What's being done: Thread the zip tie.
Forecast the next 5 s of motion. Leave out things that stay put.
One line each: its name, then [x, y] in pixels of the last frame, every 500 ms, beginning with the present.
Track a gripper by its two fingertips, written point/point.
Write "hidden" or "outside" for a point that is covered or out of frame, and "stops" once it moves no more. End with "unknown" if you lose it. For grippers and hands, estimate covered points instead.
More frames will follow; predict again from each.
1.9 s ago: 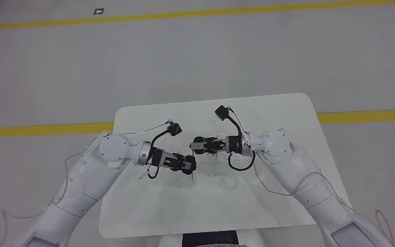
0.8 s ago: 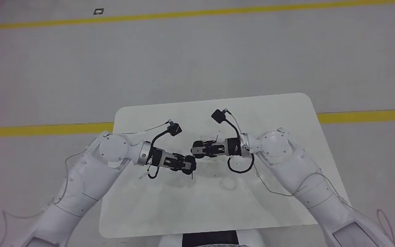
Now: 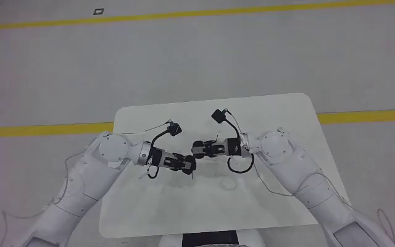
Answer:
black zip tie: [193, 164] [198, 150] [207, 135] [212, 126] [210, 124] [207, 122] [206, 122] [206, 122] [203, 124] stops
robot's left gripper: [196, 167]/[196, 167] [189, 162]/[198, 170] [187, 161]/[197, 170] [189, 146]/[196, 148] [190, 142]/[194, 140] [195, 135]/[197, 128] [196, 135]/[196, 126] [198, 138]/[195, 125] [199, 137]/[197, 124] [200, 132]/[198, 119] [201, 135]/[200, 123]
robot's right gripper: [191, 151]/[191, 151] [199, 138]/[199, 138] [209, 124]/[209, 124] [222, 113]/[222, 114] [223, 111]/[223, 112] [217, 113]/[217, 113] [216, 114]/[216, 114] [215, 115]/[215, 115] [213, 116]/[213, 116] stops

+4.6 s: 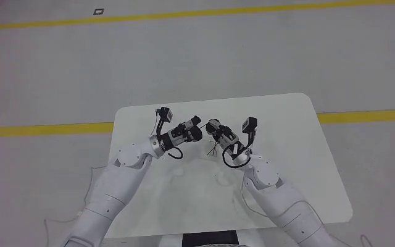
black zip tie: [201, 127] [202, 127] [204, 126] [202, 127] [201, 128] [200, 128] [199, 129] [197, 131] [195, 136] [192, 143] [186, 154]
robot's left gripper: [200, 132]/[198, 119] [201, 135]/[200, 123] [202, 133]/[201, 121] [203, 130]/[202, 121] [203, 129]/[203, 122] [204, 128]/[204, 123] [204, 126]/[204, 126] [204, 127]/[204, 127] [200, 138]/[200, 137] [193, 141]/[193, 141] [192, 154]/[192, 154]
robot's right gripper: [209, 120]/[209, 120] [211, 118]/[211, 118] [213, 118]/[213, 119] [212, 122]/[212, 122] [210, 123]/[210, 123] [208, 124]/[208, 124] [208, 123]/[208, 123] [212, 118]/[210, 125] [215, 120]/[210, 136] [215, 126]/[208, 144] [208, 136]/[203, 154]

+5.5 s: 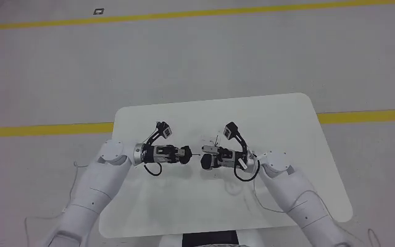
robot's right gripper: [204, 147]/[202, 162] [204, 148]/[202, 162] [199, 153]/[198, 159] [198, 154]/[198, 157] [198, 154]/[198, 155] [198, 154]/[198, 154] [198, 155]/[198, 155] [200, 150]/[200, 151] [197, 153]/[197, 154] stops

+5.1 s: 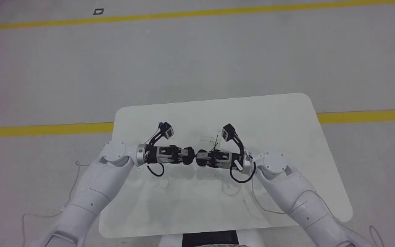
black zip tie: [186, 155] [186, 155] [186, 155] [186, 155] [186, 155] [185, 154] [185, 154] [174, 149] [165, 145] stops
robot's left gripper: [195, 155]/[195, 153] [195, 155]/[195, 154] [195, 155]/[195, 154] [195, 155]/[195, 154] [195, 155]/[195, 155] [193, 153]/[193, 153] [195, 153]/[195, 153] [176, 143]/[176, 143] stops
robot's right gripper: [195, 156]/[195, 156] [196, 154]/[196, 155] [197, 154]/[197, 154] [196, 155]/[196, 156] [196, 155]/[196, 155] [205, 145]/[203, 154] [211, 140]/[209, 156] [211, 140]/[209, 156] [206, 138]/[213, 152] [198, 142]/[216, 152] [196, 140]/[217, 149]

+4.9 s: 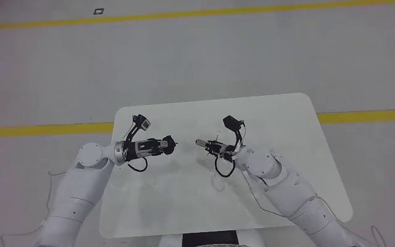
robot's right gripper: [196, 141]/[217, 150] [195, 137]/[217, 147] [194, 140]/[218, 145] [193, 141]/[219, 146] [193, 142]/[219, 146] [194, 142]/[220, 144] [195, 141]/[221, 144] [197, 141]/[219, 143] [202, 142]/[217, 143] [205, 143]/[215, 144] [208, 145]/[214, 146]

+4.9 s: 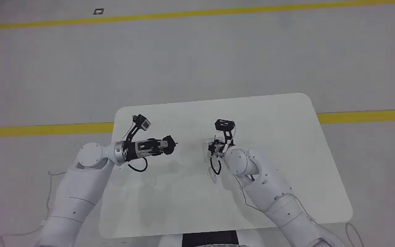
black zip tie: [165, 145] [165, 145] [165, 145] [165, 145] [165, 145] [165, 145] [166, 145] [168, 145] [173, 143] [176, 144] [178, 144]
black zip tie: [214, 145] [212, 145] [212, 145] [212, 145] [213, 144] [214, 142] [213, 136] [210, 130] [203, 130] stops
robot's left gripper: [175, 143]/[175, 143] [175, 143]/[175, 143] [175, 143]/[175, 143] [175, 143]/[175, 143] [175, 143]/[175, 143] [175, 143]/[175, 143] [175, 143]/[175, 143] [178, 144]/[178, 144] [182, 140]/[182, 140] [186, 142]/[186, 141] [188, 143]/[188, 142]
robot's right gripper: [208, 144]/[214, 145] [209, 147]/[214, 147] [211, 146]/[212, 146] [207, 146]/[215, 147] [209, 146]/[210, 146] [211, 144]/[211, 144] [206, 138]/[206, 138] [207, 129]/[207, 129] [200, 127]/[200, 127] [198, 129]/[198, 129] [197, 129]/[198, 129]

